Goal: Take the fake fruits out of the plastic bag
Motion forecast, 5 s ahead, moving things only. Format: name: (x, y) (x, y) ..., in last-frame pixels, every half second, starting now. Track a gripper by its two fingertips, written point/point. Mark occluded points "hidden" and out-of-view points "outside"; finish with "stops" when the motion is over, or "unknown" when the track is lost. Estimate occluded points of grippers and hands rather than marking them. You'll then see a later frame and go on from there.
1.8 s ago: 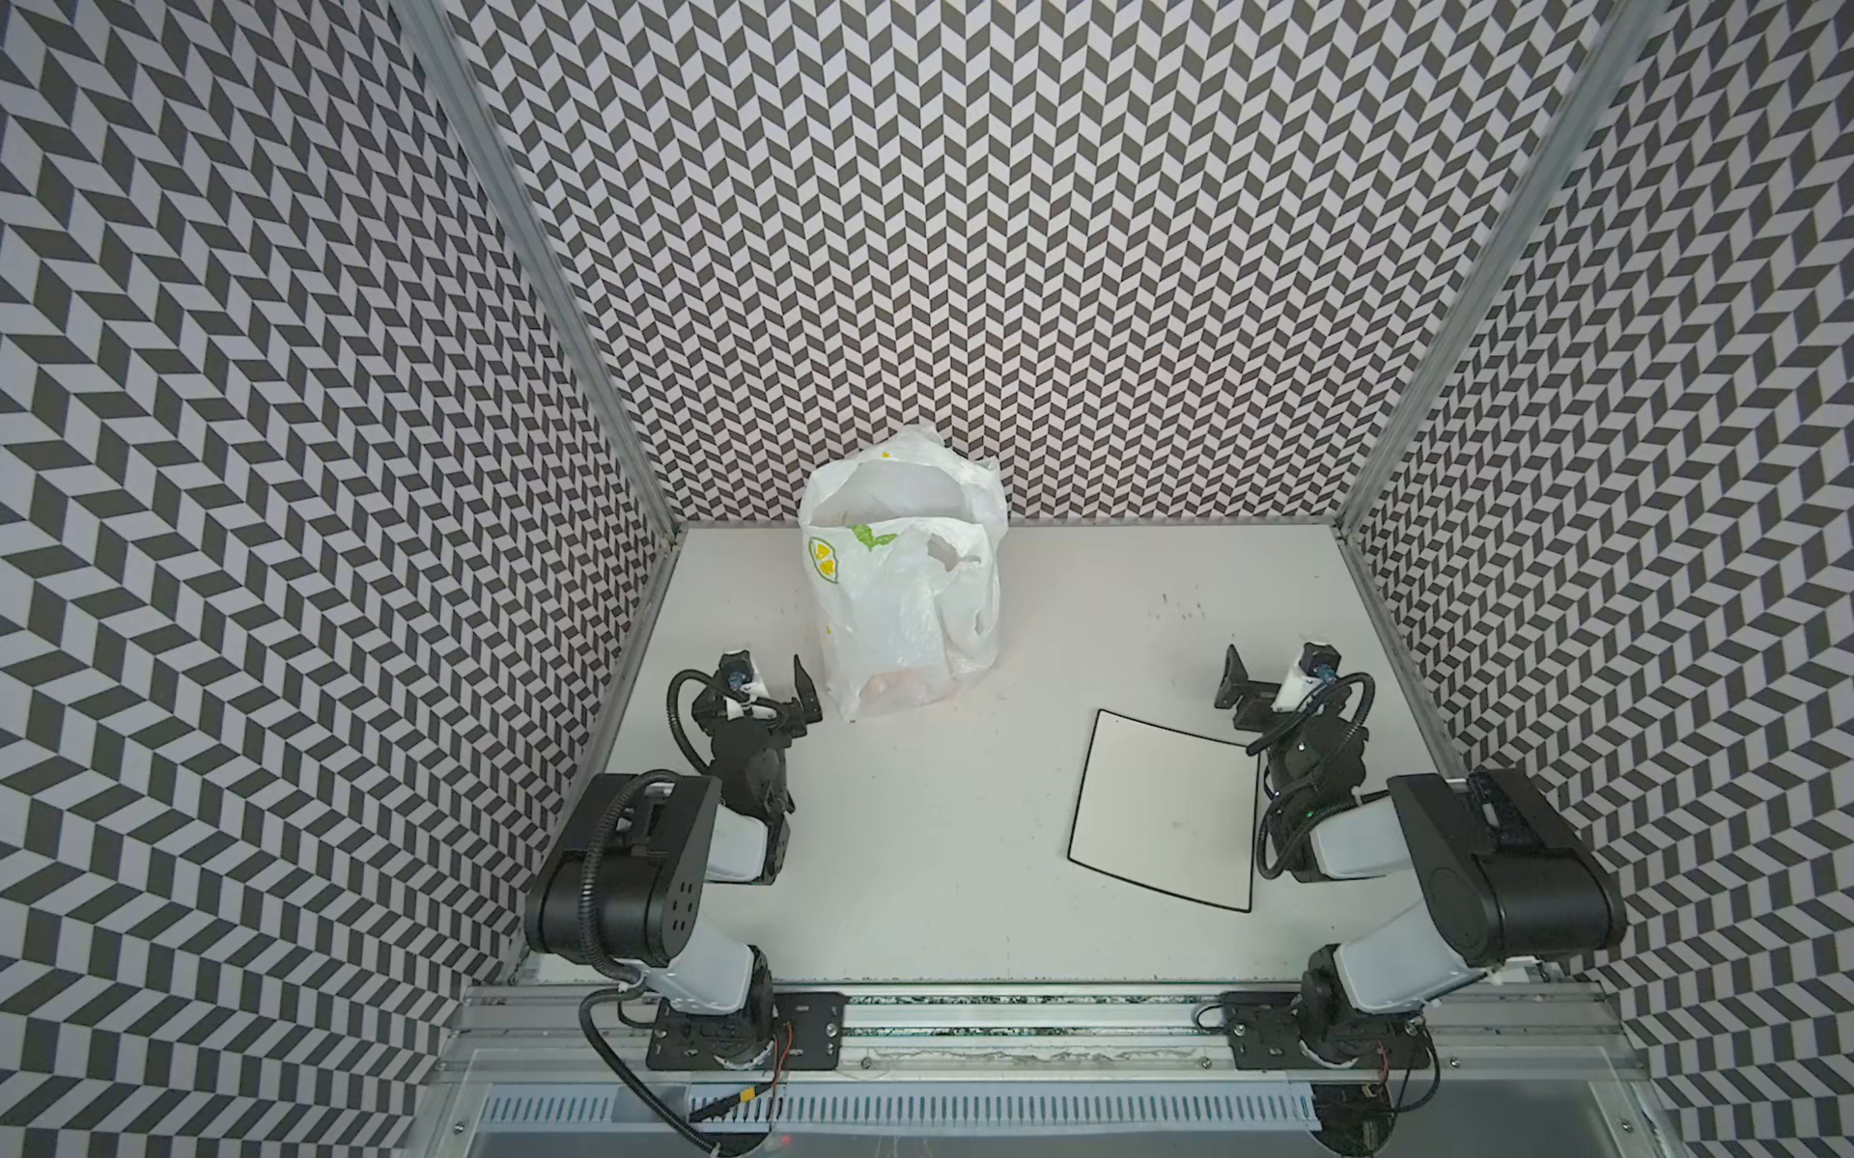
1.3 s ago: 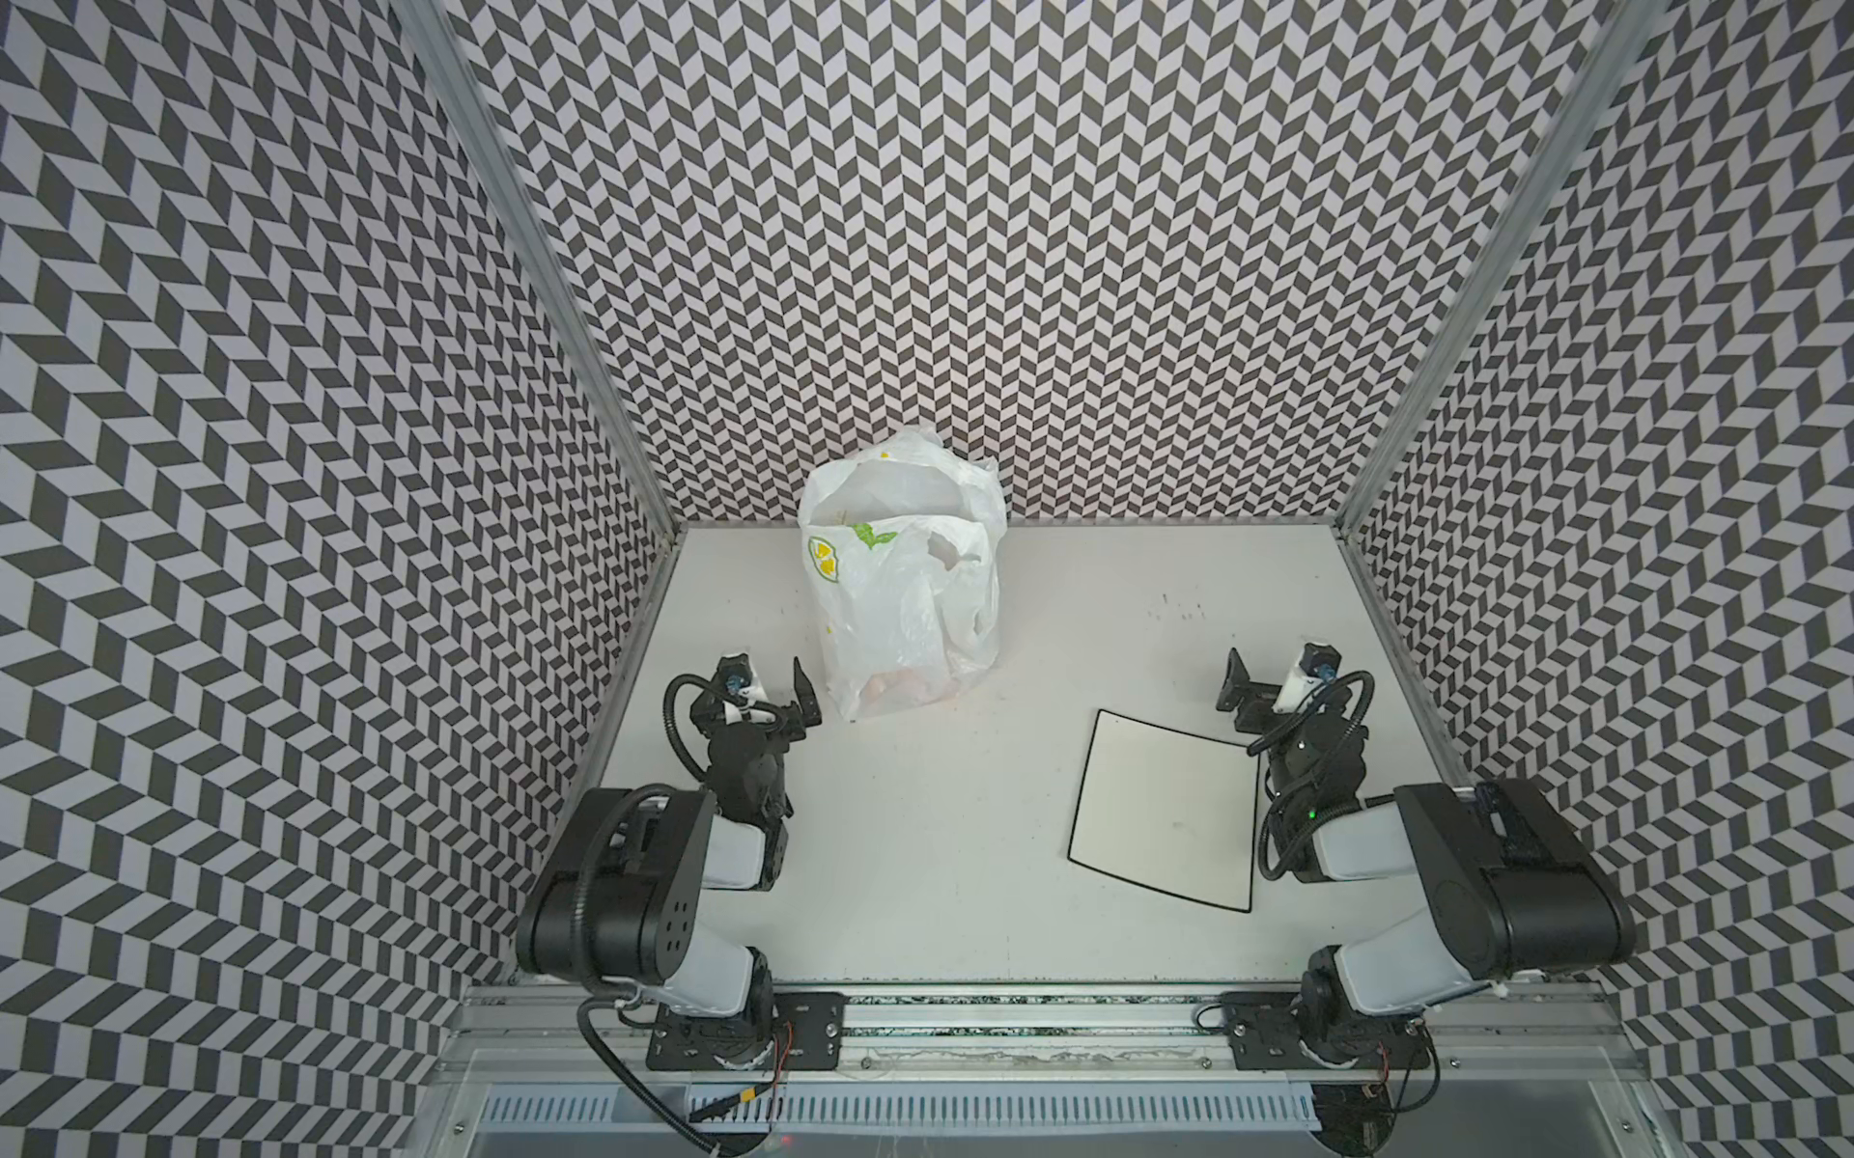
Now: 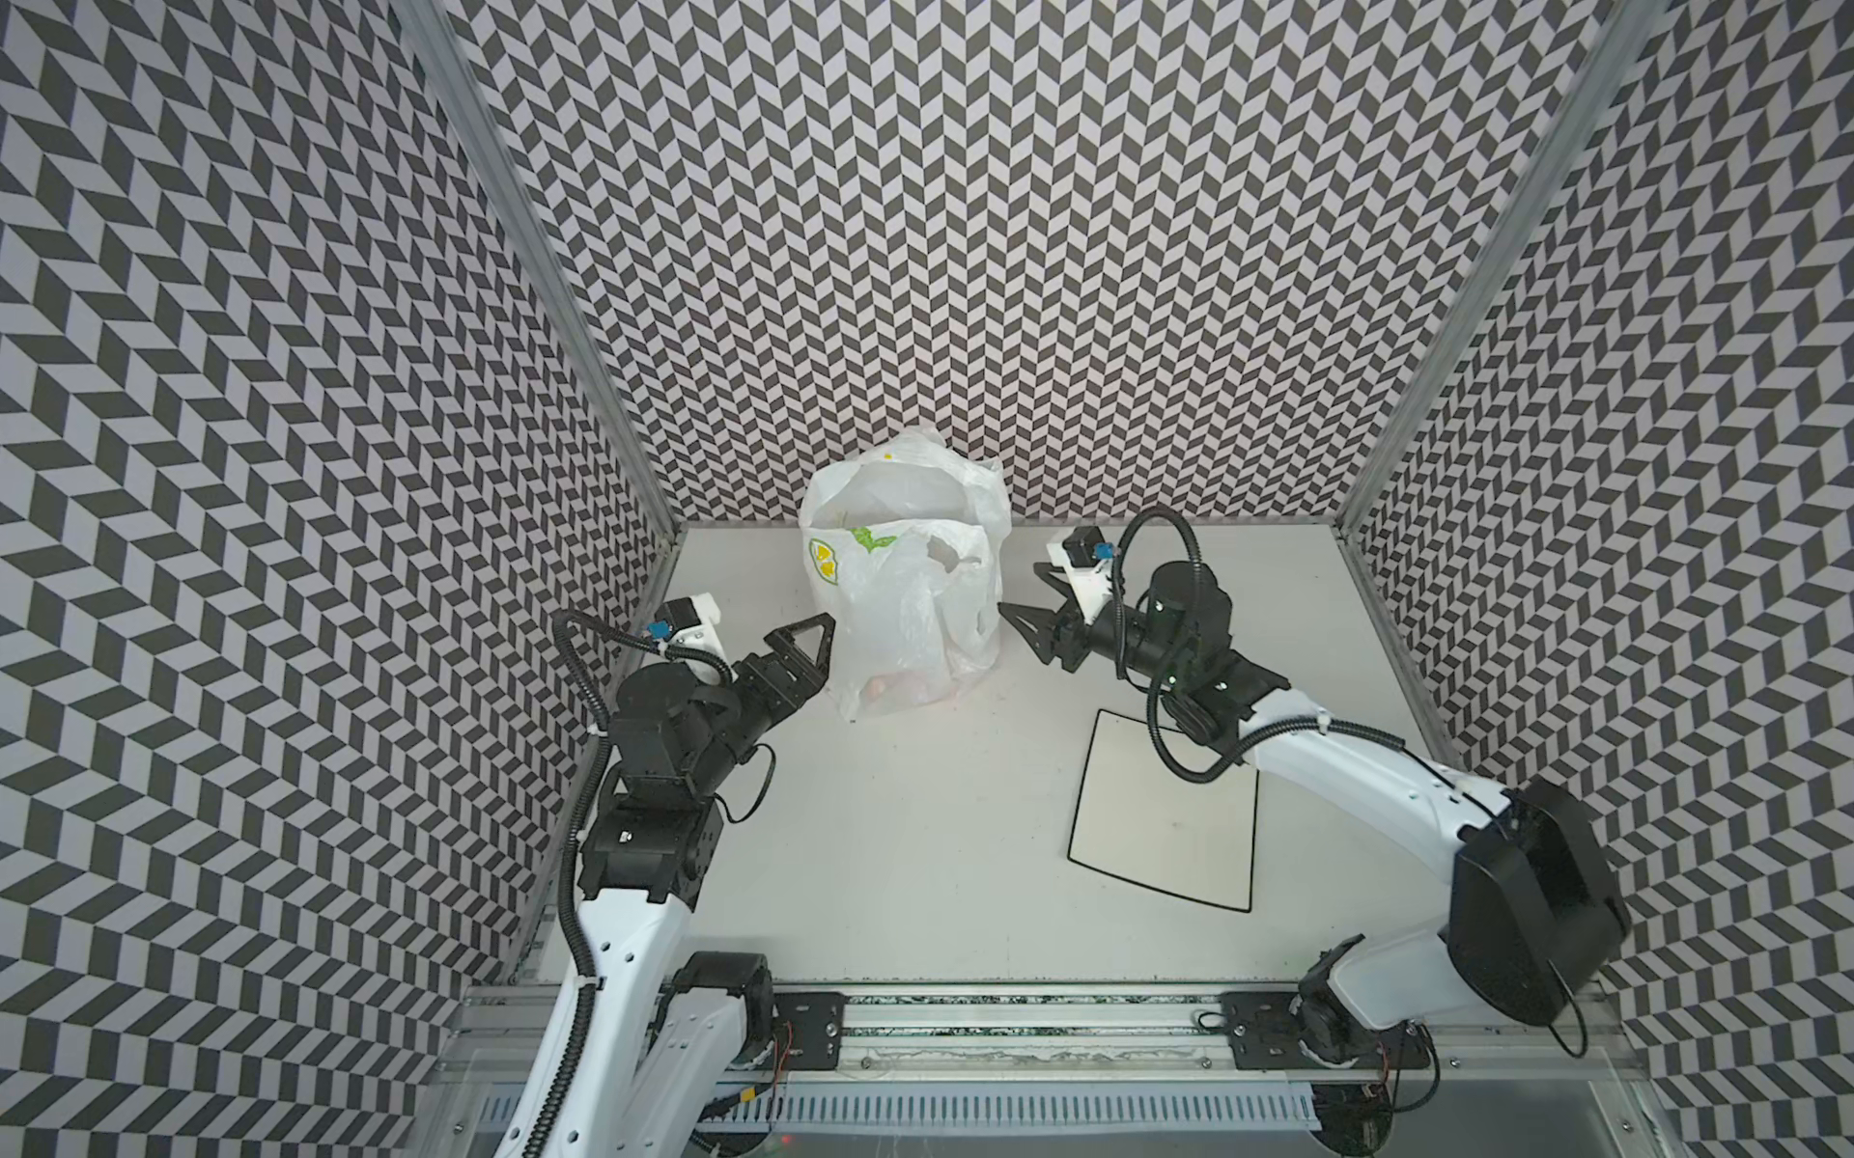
white plastic bag: (907, 576) (900, 575) (892, 573) (950, 585) (970, 608) (972, 624) (972, 639) (956, 672) (942, 692) stops
small red cherry: hidden hidden hidden hidden (930, 669) (930, 683) (926, 697) stops
robot's left gripper: (790, 652)/(831, 619) (793, 653)/(830, 616) (831, 655)/(856, 608) (843, 667)/(870, 615) (870, 691)/(880, 678) (892, 715)/(893, 714) (902, 740)/(902, 739) (887, 777)/(889, 776) (870, 806)/(871, 805) stops
robot's right gripper: (999, 608)/(1031, 572) (955, 555)/(976, 529) (926, 599)/(927, 596) (896, 712)/(897, 708) (885, 757)/(890, 735) (946, 730)/(966, 706) (926, 692)/(948, 695) (916, 677)/(945, 691) (914, 661)/(951, 681) (913, 662)/(946, 679) (912, 658)/(938, 670)

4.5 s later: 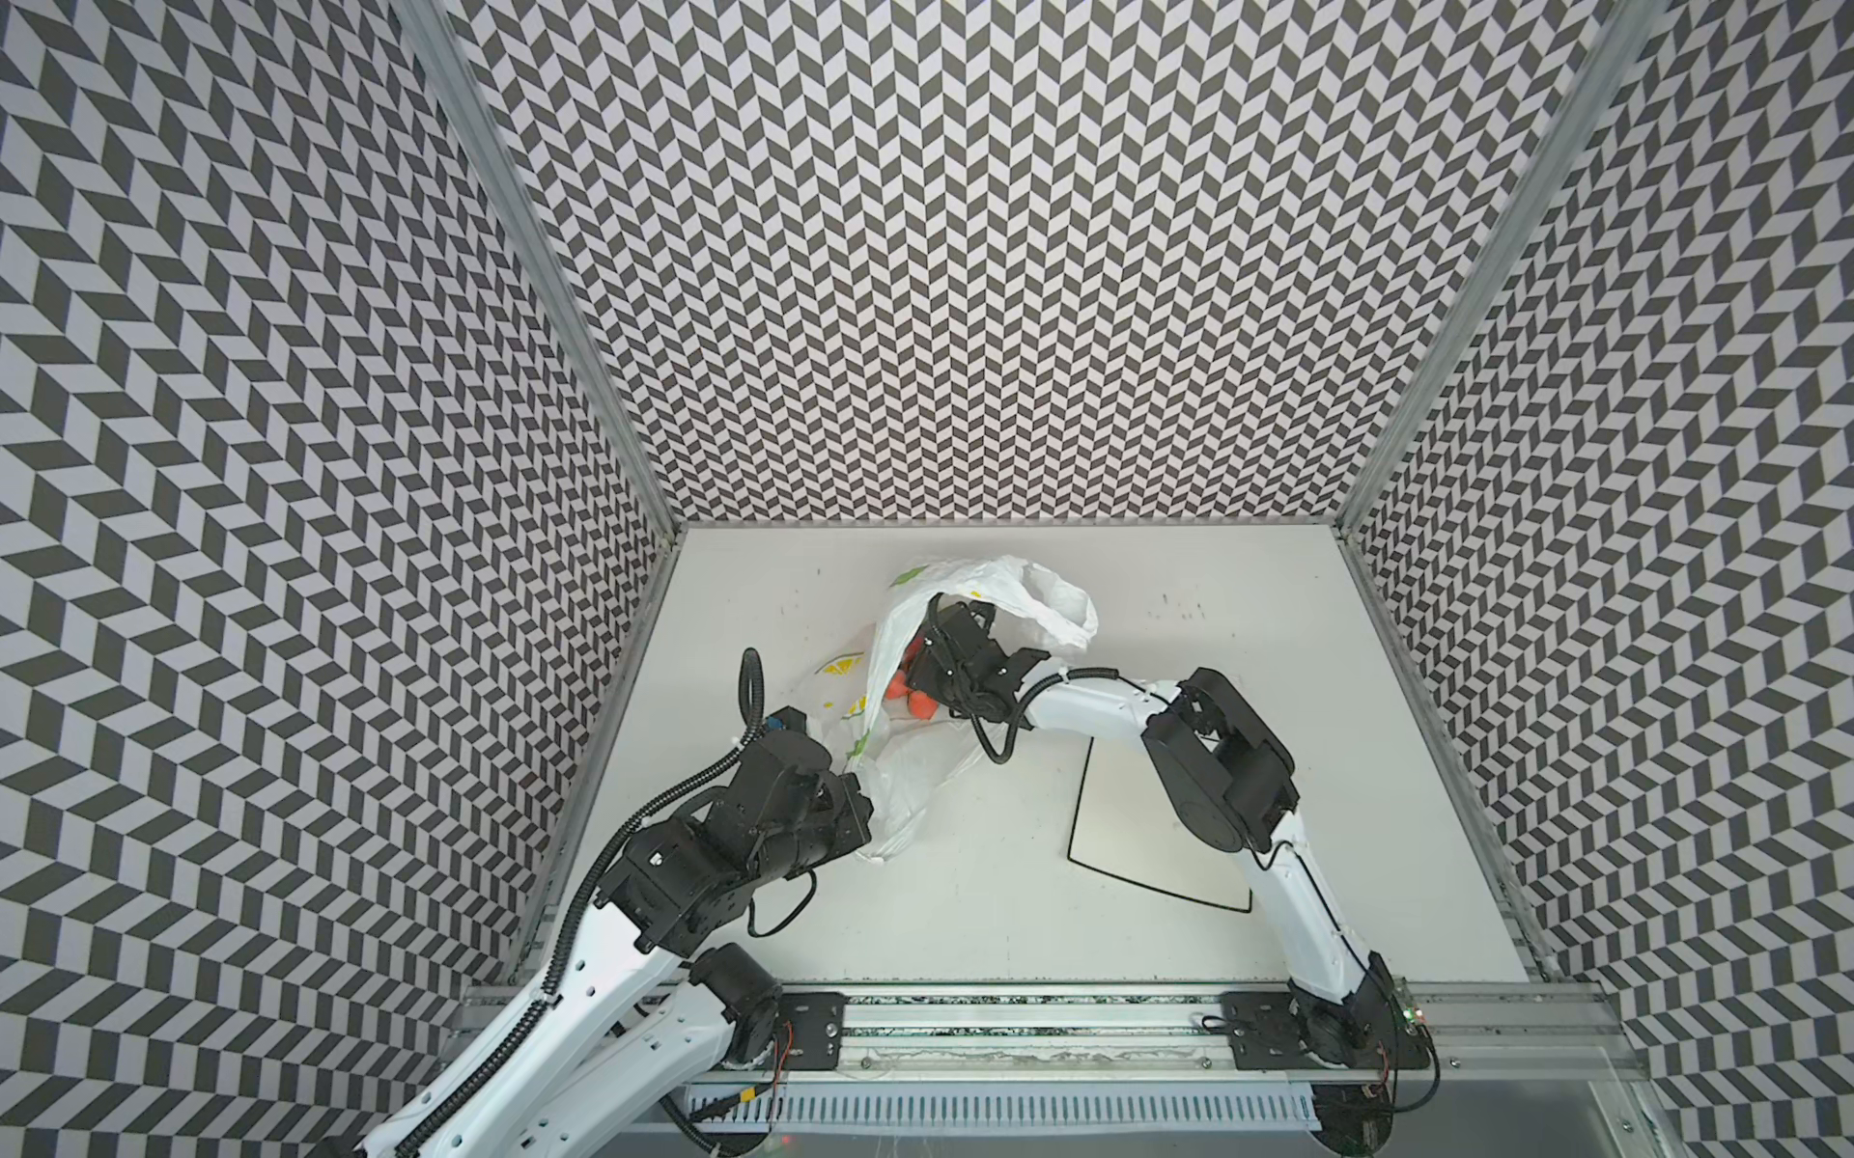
white plastic bag: (933, 689) (933, 689) (944, 677) (962, 660) stops
large red-yellow strawberry: hidden hidden (944, 669) (959, 680) (1044, 725) (1136, 770) (1141, 758) (1124, 744) (1121, 750) (1148, 764) (1159, 770)
robot's left gripper: (869, 807)/(870, 807) (868, 805)/(870, 804) (877, 781)/(878, 780) (896, 752)/(897, 751) (893, 747)/(894, 746) stops
robot's right gripper: (913, 662)/(946, 679) (912, 658)/(938, 670) (924, 667)/(949, 677) (933, 678)/(956, 684) (986, 726)/(1008, 720) (1121, 761)/(1147, 759) (1137, 746)/(1160, 761) (1119, 728)/(1139, 744) (1117, 727)/(1153, 754) (1159, 713)/(1206, 745) (1102, 725)/(1137, 718)

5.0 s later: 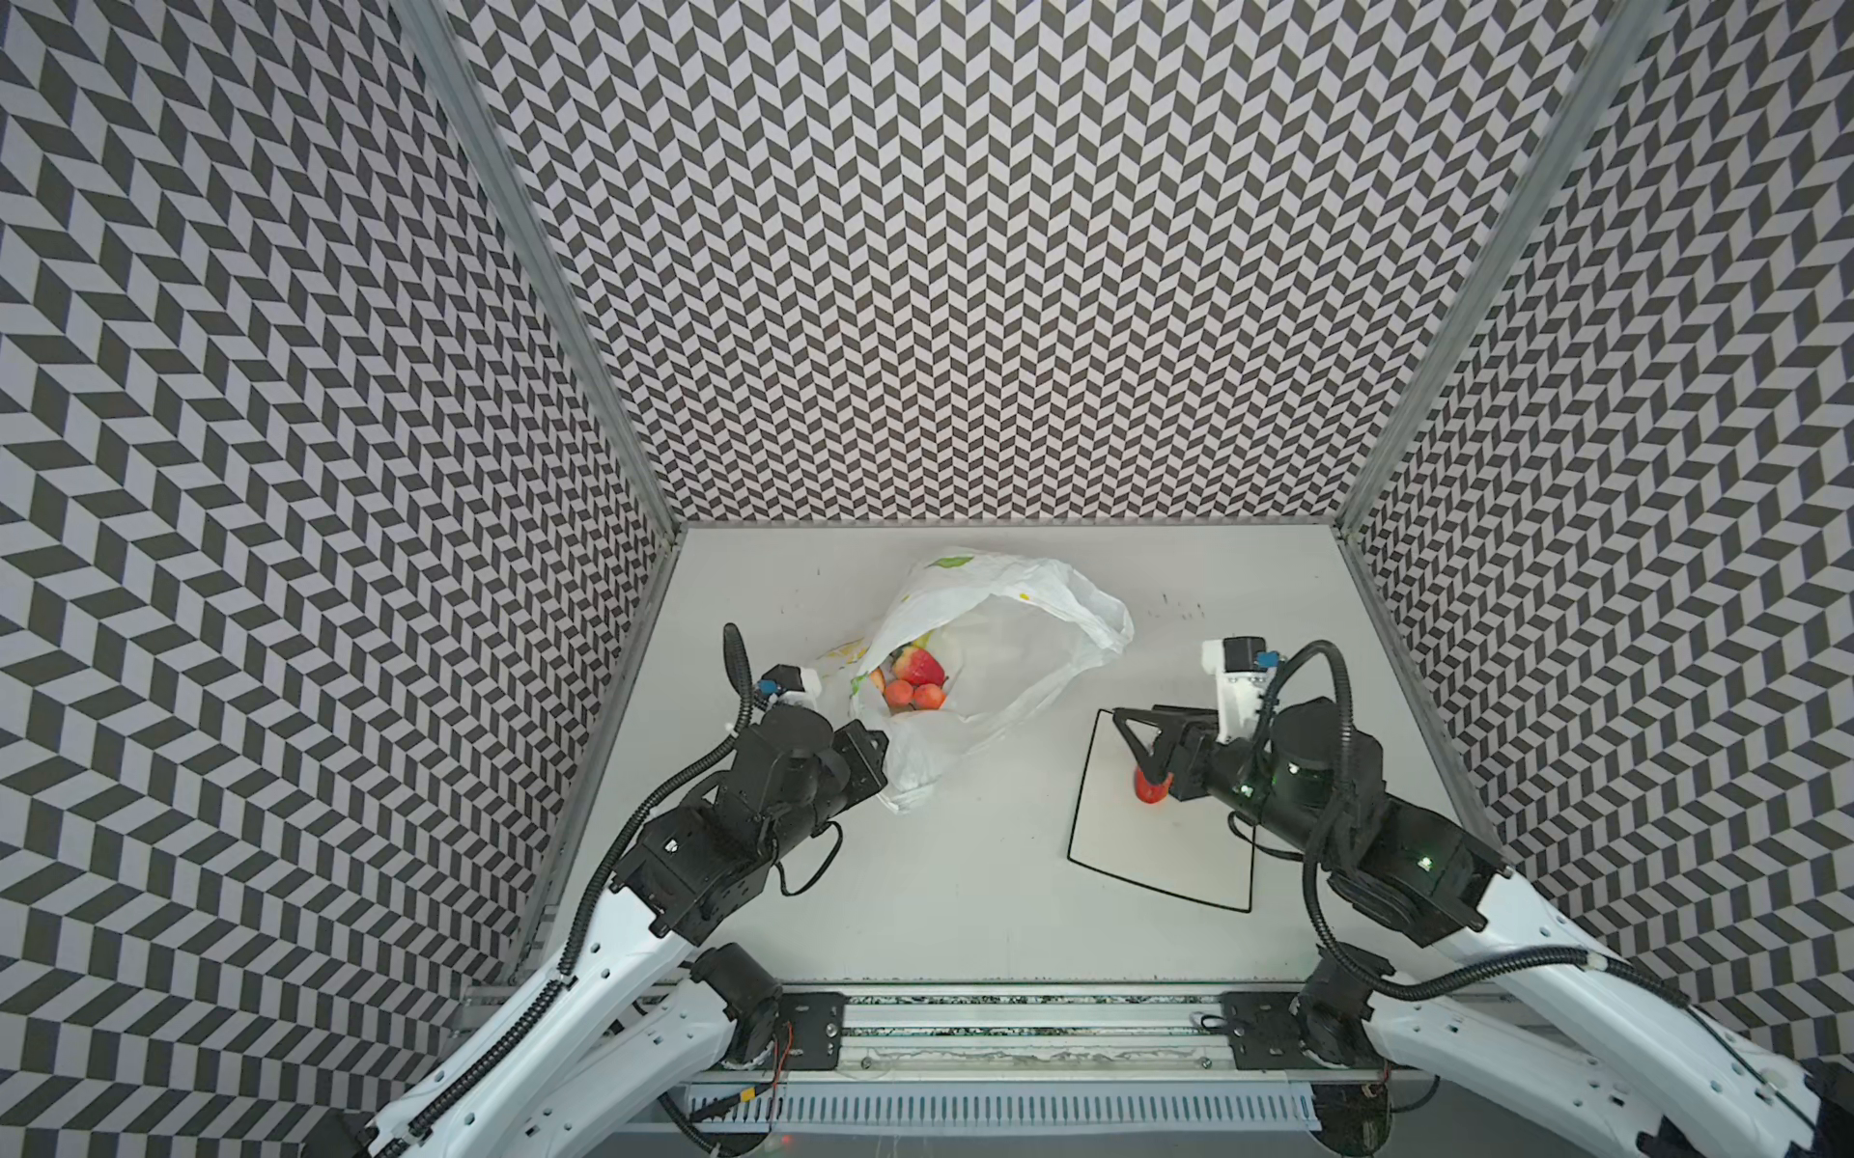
white plastic bag: (968, 663) (965, 666) (955, 672) (940, 682) (931, 689) (926, 689) (927, 689) stops
small red cherry: (927, 695) (927, 695) (923, 697) (919, 695) (913, 695) (910, 695) (918, 693) (931, 698) (954, 737) (1073, 786) hidden
robot's left gripper: (884, 739)/(885, 738) (879, 748)/(880, 747) (872, 762)/(874, 761) (868, 779)/(869, 778) (863, 792)/(864, 791) (863, 792)/(864, 791) (861, 794)/(863, 793) (865, 792)/(866, 791) (872, 778)/(874, 778) stops
robot's right gripper: (1114, 715)/(1150, 712) (961, 747)/(996, 730) (920, 715)/(953, 714) (909, 682)/(944, 692) (901, 695)/(940, 704) (894, 688)/(928, 696) (903, 691)/(928, 697) (910, 683)/(935, 689) (927, 724)/(953, 724) (1047, 780)/(1073, 775) (1193, 784)/(1223, 798)

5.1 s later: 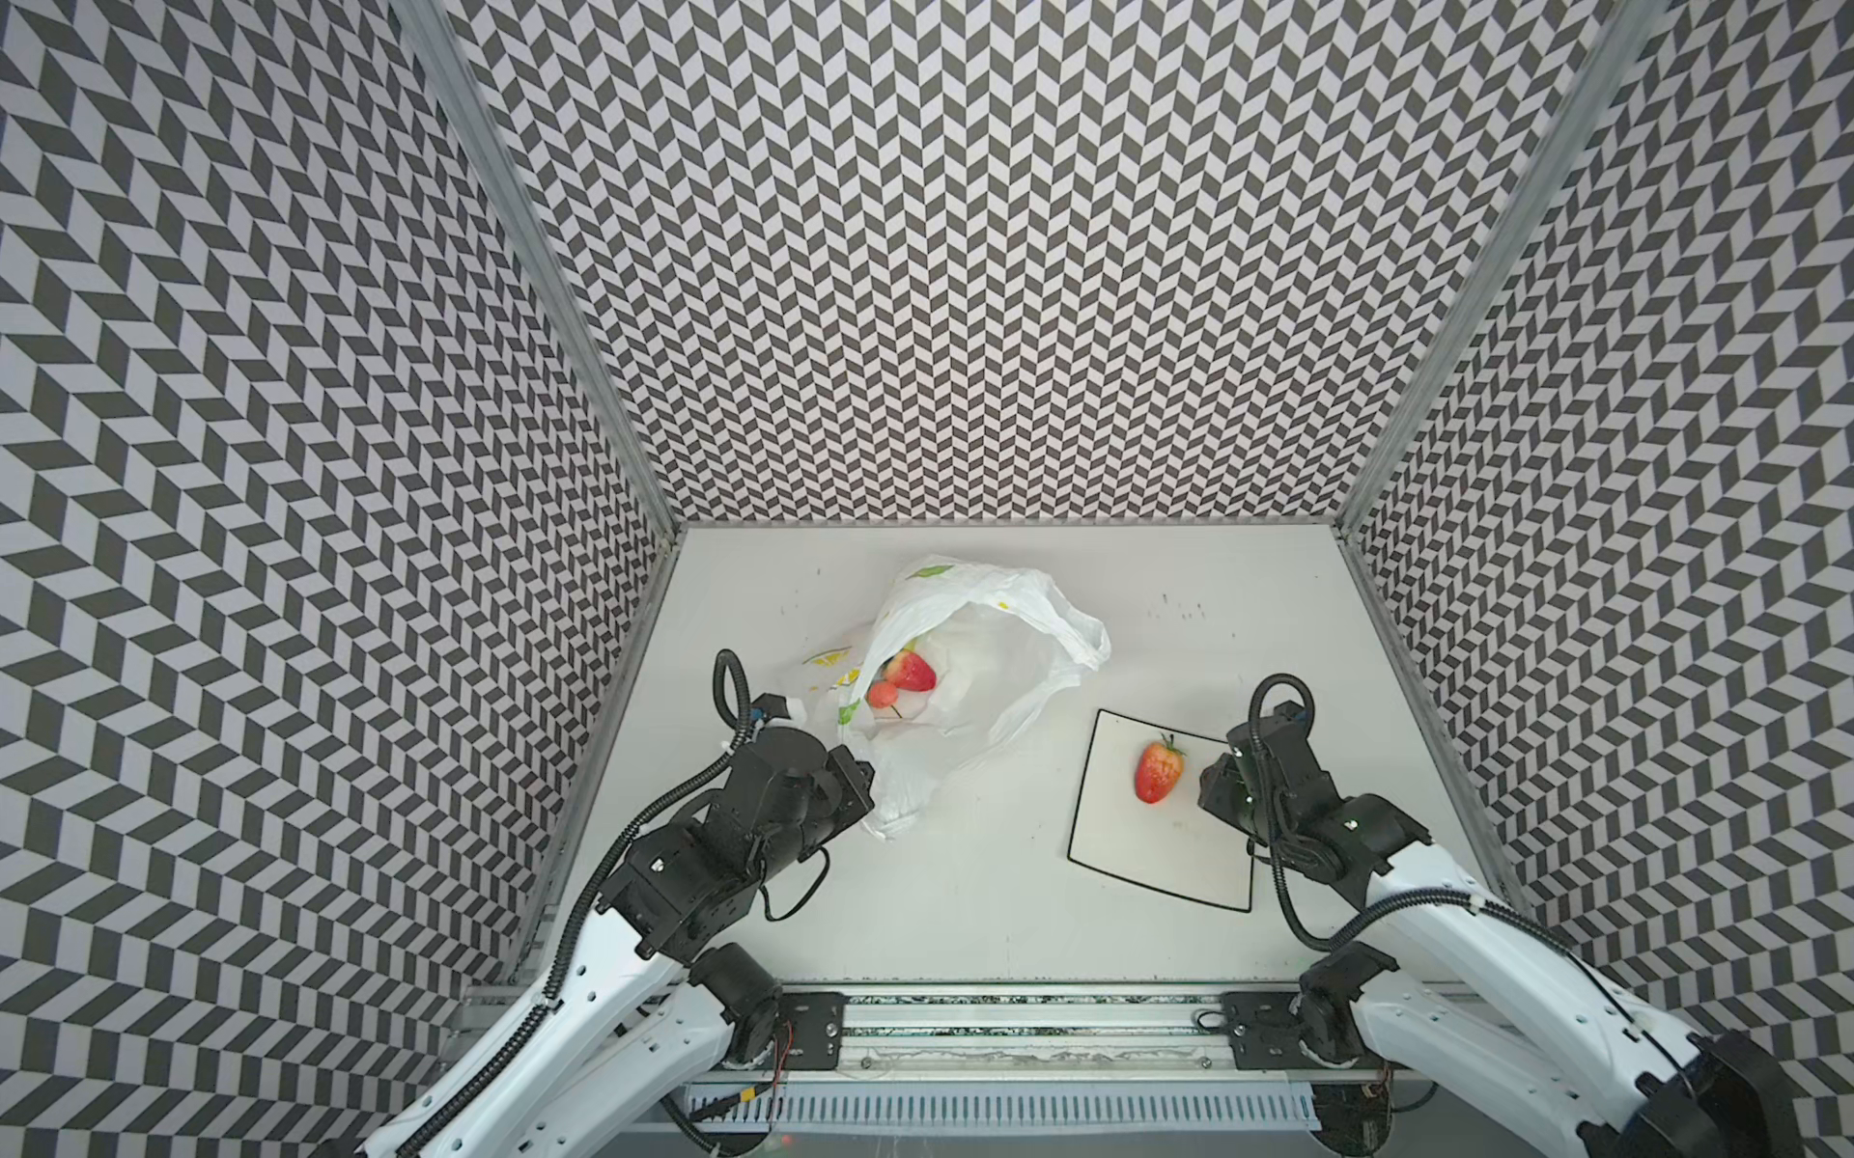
robot's right gripper: (1203, 777)/(1232, 792) (1196, 774)/(1224, 793) (1188, 761)/(1236, 793) (1146, 723)/(1183, 739) (961, 761)/(993, 744) (906, 742)/(938, 730) (914, 698)/(954, 700) (898, 684)/(942, 668) (911, 682)/(949, 650) (880, 653)/(923, 627) (876, 659)/(921, 638)

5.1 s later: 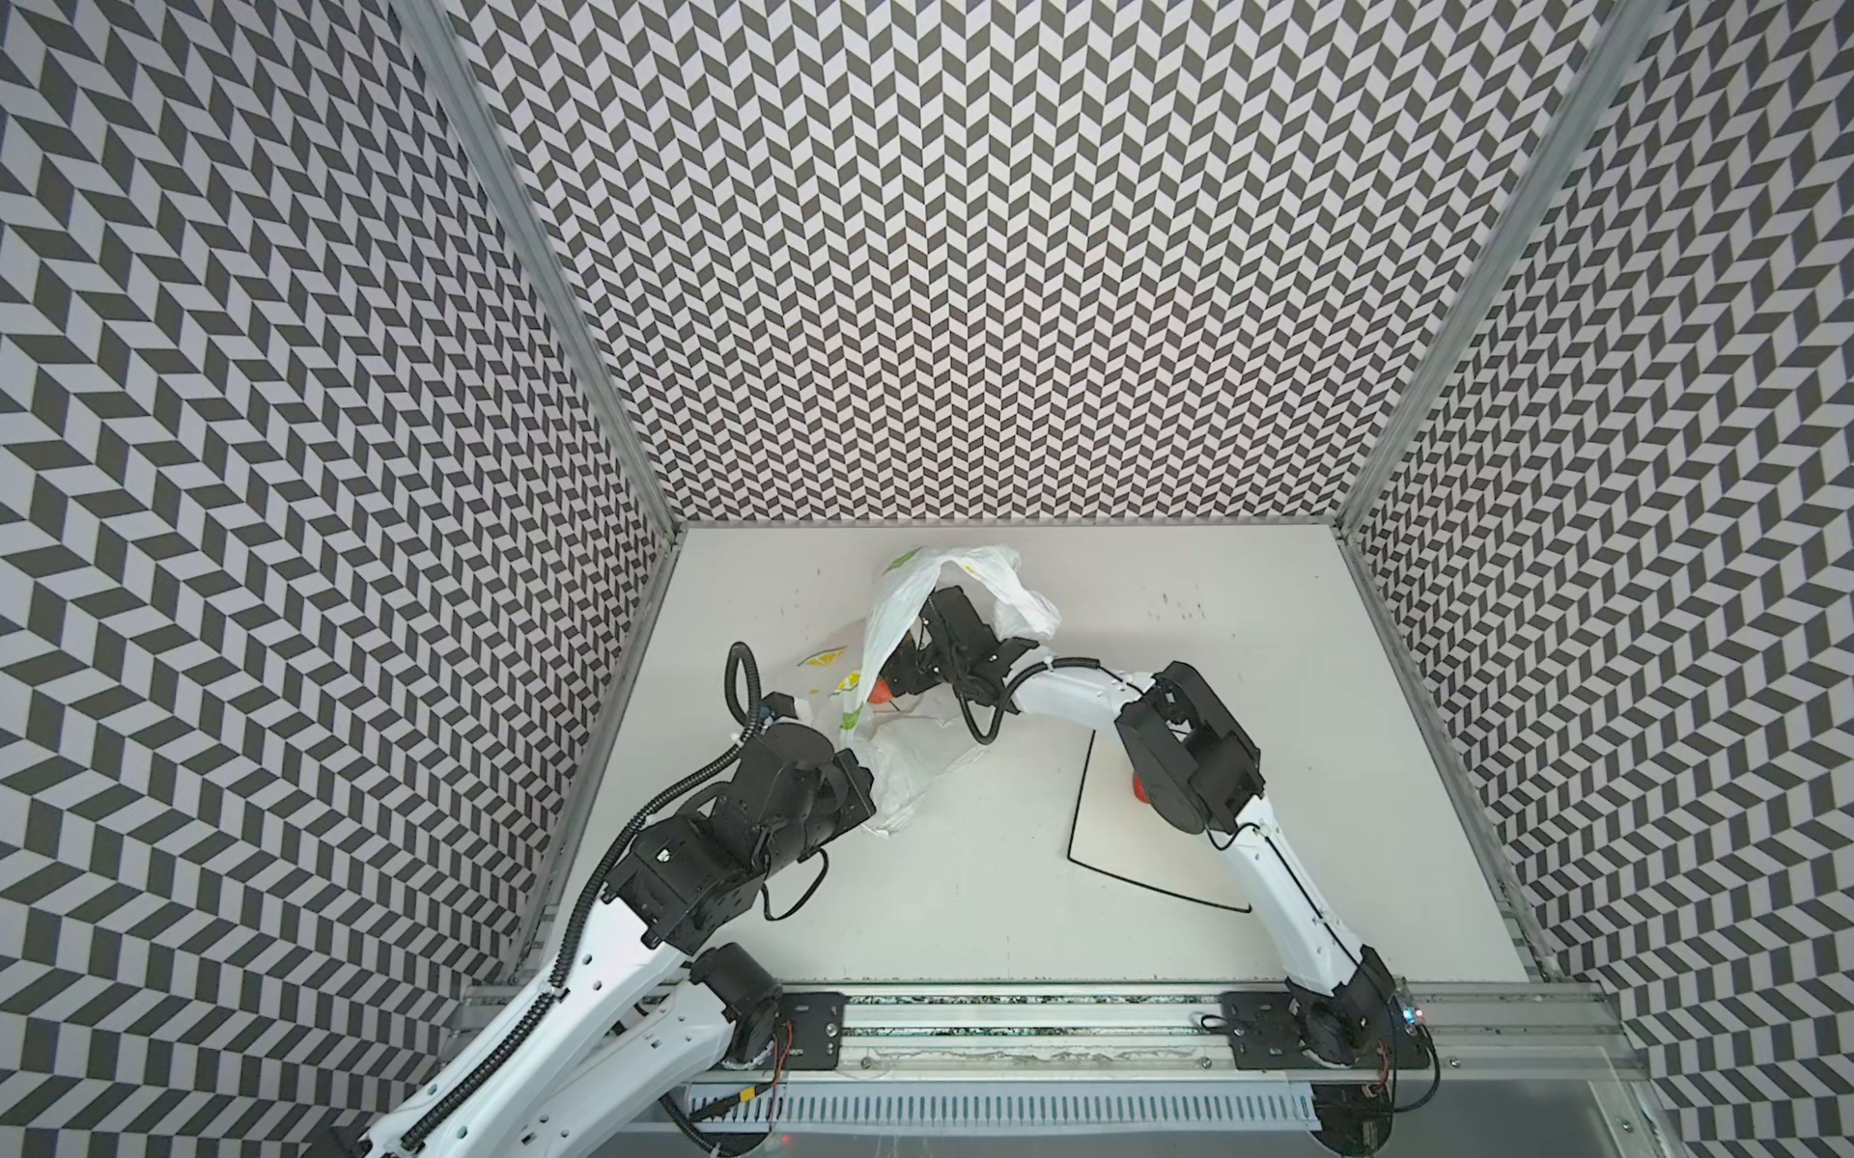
large red-yellow strawberry: (901, 669) (901, 671) (917, 691) (928, 731) (1032, 790) (1130, 831) (1133, 834) (1136, 840) hidden hidden (1162, 828)
robot's right gripper: (875, 665)/(921, 643) (881, 669)/(919, 651) (887, 680)/(911, 669) (900, 734)/(923, 722) (1008, 794)/(1031, 780) (1109, 823)/(1137, 823) (1106, 815)/(1145, 818) (1100, 787)/(1146, 788) (1034, 794)/(1056, 769) (920, 756)/(931, 751) (893, 717)/(908, 721)

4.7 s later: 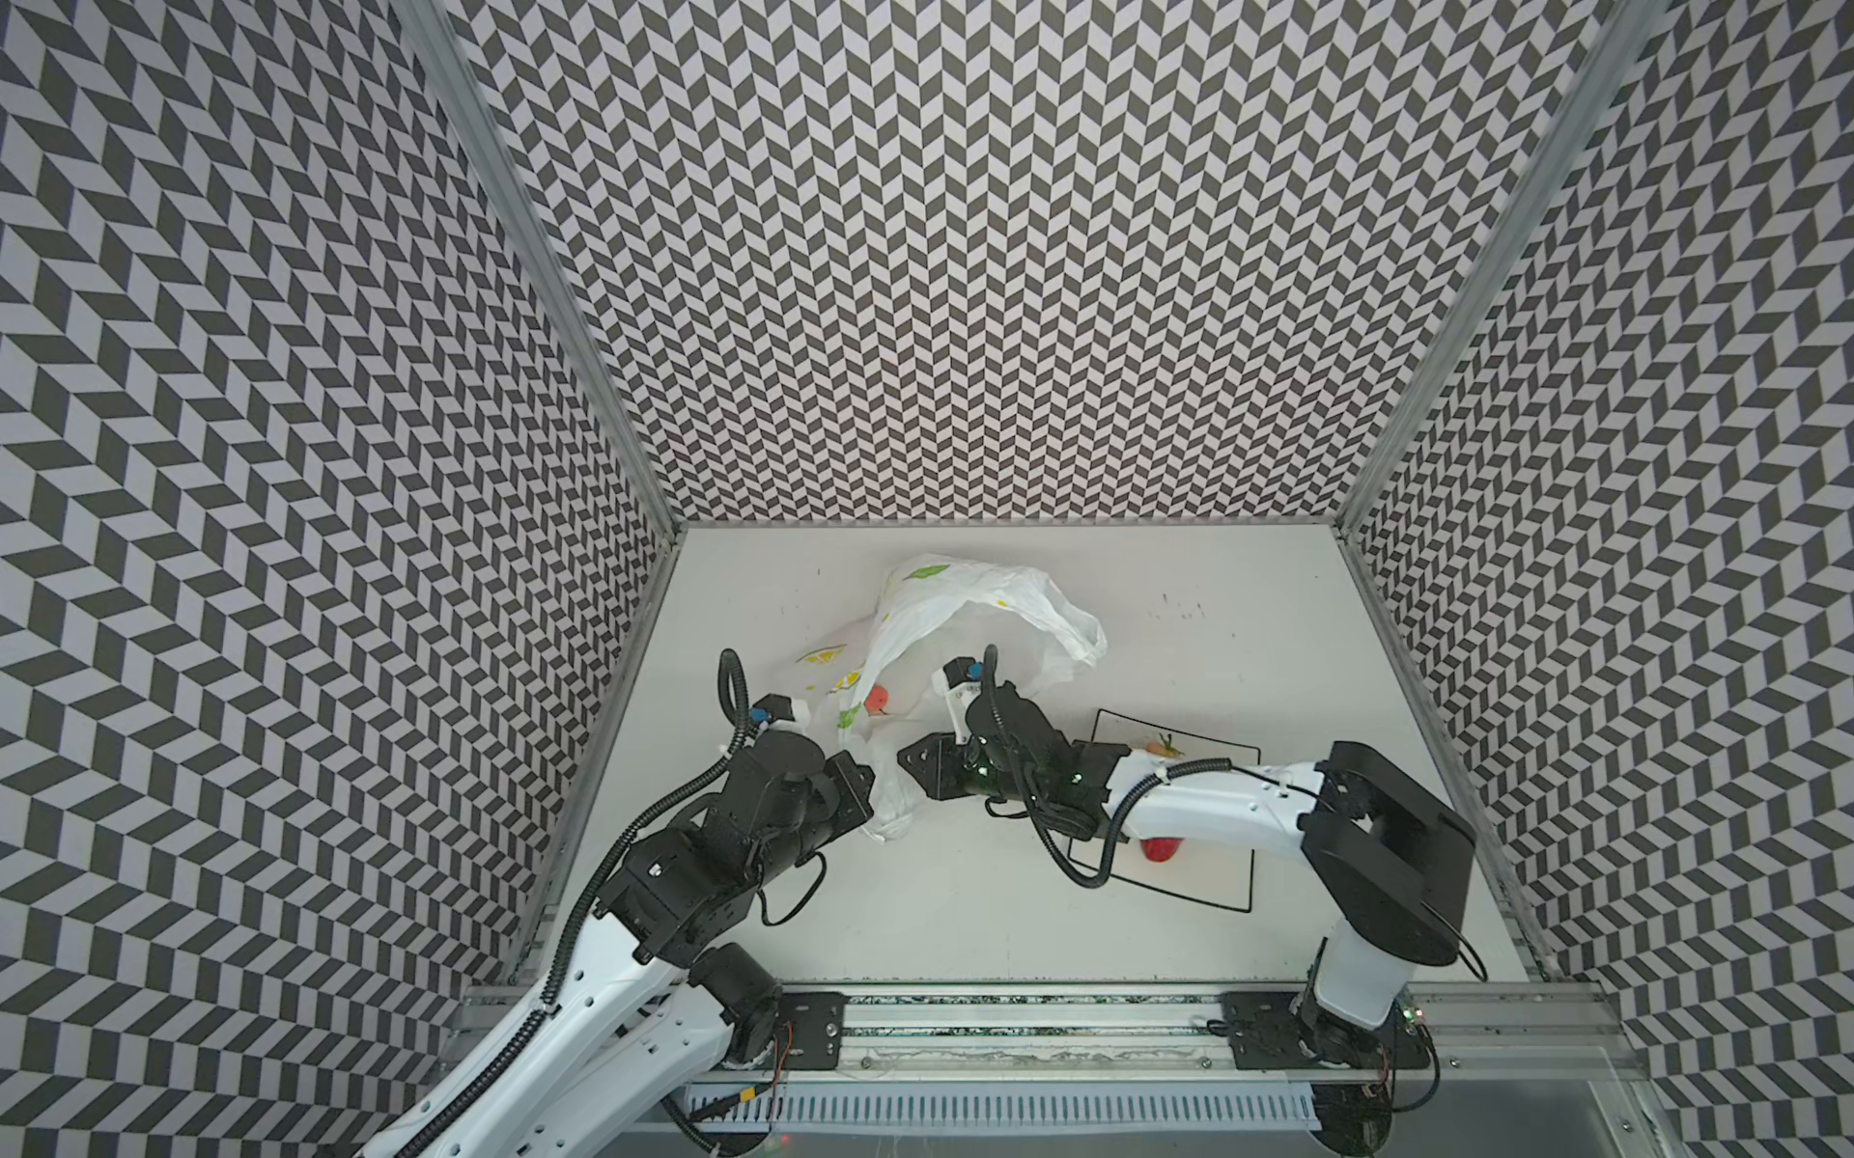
white plastic bag: (936, 680) (930, 689) (917, 702) (911, 708) (910, 709) (917, 700) stops
small red cherry: (875, 698) hidden hidden hidden hidden hidden (883, 709) (929, 748) (1026, 799) (1098, 833) hidden
robot's left gripper: (870, 774)/(872, 774) (853, 799)/(855, 798) (844, 816)/(845, 815) (844, 816)/(846, 816) (844, 818)/(846, 817) (847, 812)/(848, 811) (853, 802)/(855, 801) (859, 789)/(860, 788) stops
robot's right gripper: (899, 756)/(910, 754) (880, 688)/(897, 695) (857, 709)/(892, 718) (855, 708)/(888, 715) (846, 702)/(870, 709) (856, 705)/(875, 711) (865, 692)/(882, 698) (899, 731)/(914, 736) (1014, 796)/(1032, 791) (1092, 825)/(1117, 821) (1091, 827)/(1138, 820)

